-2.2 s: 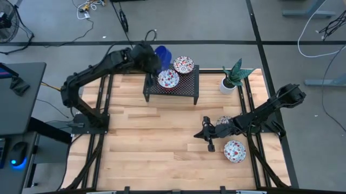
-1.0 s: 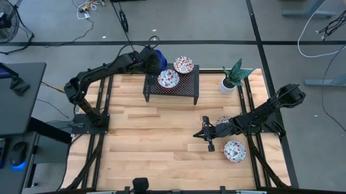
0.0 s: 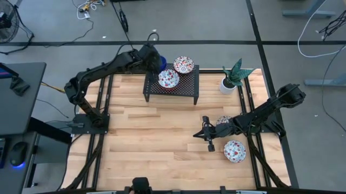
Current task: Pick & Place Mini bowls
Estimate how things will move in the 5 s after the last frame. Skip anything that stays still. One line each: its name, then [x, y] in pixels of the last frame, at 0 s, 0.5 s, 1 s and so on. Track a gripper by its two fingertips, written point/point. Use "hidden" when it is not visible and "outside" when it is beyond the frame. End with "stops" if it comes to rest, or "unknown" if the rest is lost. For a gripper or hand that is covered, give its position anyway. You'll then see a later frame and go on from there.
robot's left gripper: [157, 64]/[158, 68] [158, 64]/[159, 68] [157, 65]/[157, 66] [157, 63]/[158, 69] [149, 80]/[150, 83] [154, 117]/[154, 117] [151, 116]/[151, 116] [151, 117]/[151, 118] [151, 120]/[151, 121] stops
robot's right gripper: [193, 137]/[193, 136] [193, 137]/[193, 136] [193, 137]/[193, 136] [193, 137]/[193, 136] [195, 139]/[195, 139] [192, 138]/[192, 137] [214, 134]/[215, 131] [223, 139]/[224, 134] [222, 139]/[222, 136] [222, 137]/[223, 134] [221, 136]/[222, 134]

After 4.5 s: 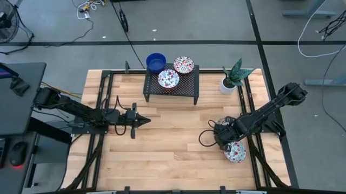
red and black patterned bowl: [225, 126] [225, 125] [226, 125] [226, 124] [223, 124] [211, 116] [194, 90] [181, 61] [182, 62] stops
robot's right gripper: [222, 137]/[223, 134] [221, 136]/[222, 134] [223, 136]/[224, 132] [222, 136]/[223, 132] [222, 133]/[223, 133] [213, 129]/[213, 129] [196, 100]/[196, 100] [186, 72]/[186, 72] stops

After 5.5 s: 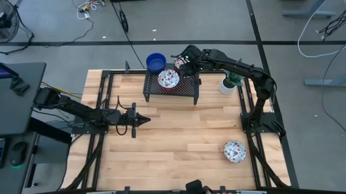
white bowl with red flowers: [235, 151] [235, 151] [235, 151] [235, 151] [235, 151] [235, 151] [235, 151] [232, 150] [224, 146] [216, 143] [196, 113]
robot's right gripper: [187, 71]/[187, 71] [186, 72]/[185, 69] [187, 74]/[186, 72] [187, 71]/[187, 71] [190, 95]/[190, 95] [218, 141]/[218, 141] [230, 165]/[231, 159] [230, 164]/[231, 158] [231, 160]/[231, 158] [219, 153]/[219, 153] [194, 137]/[194, 137]

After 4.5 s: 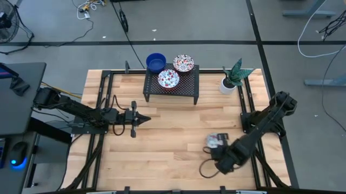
white bowl with red flowers: [216, 143] [196, 113] [175, 83] [167, 72] [168, 75] [169, 77] stops
robot's right gripper: [219, 153]/[219, 153] [194, 137]/[194, 137] [172, 95]/[172, 95] [171, 83]/[171, 83] [174, 84]/[174, 84] [175, 86]/[174, 86] [175, 86]/[174, 85] [174, 86]/[173, 84] [174, 87]/[172, 82] [174, 86]/[174, 85] [173, 86]/[173, 85]

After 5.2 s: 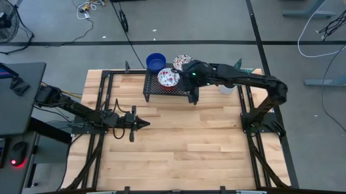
robot's left gripper: [150, 124]/[150, 124] [150, 125]/[150, 125] [150, 122]/[150, 122] [150, 122]/[150, 122] [150, 122]/[150, 122] [150, 122]/[150, 123] [150, 122]/[150, 123] [150, 123]/[150, 123] [150, 122]/[150, 122] [148, 117]/[148, 117] [139, 115]/[139, 115]
robot's right gripper: [178, 86]/[178, 86] [206, 115]/[206, 115] [216, 123]/[216, 123] [219, 121]/[219, 121] [216, 120]/[216, 120] [216, 118]/[216, 118] [218, 121]/[218, 121] stops

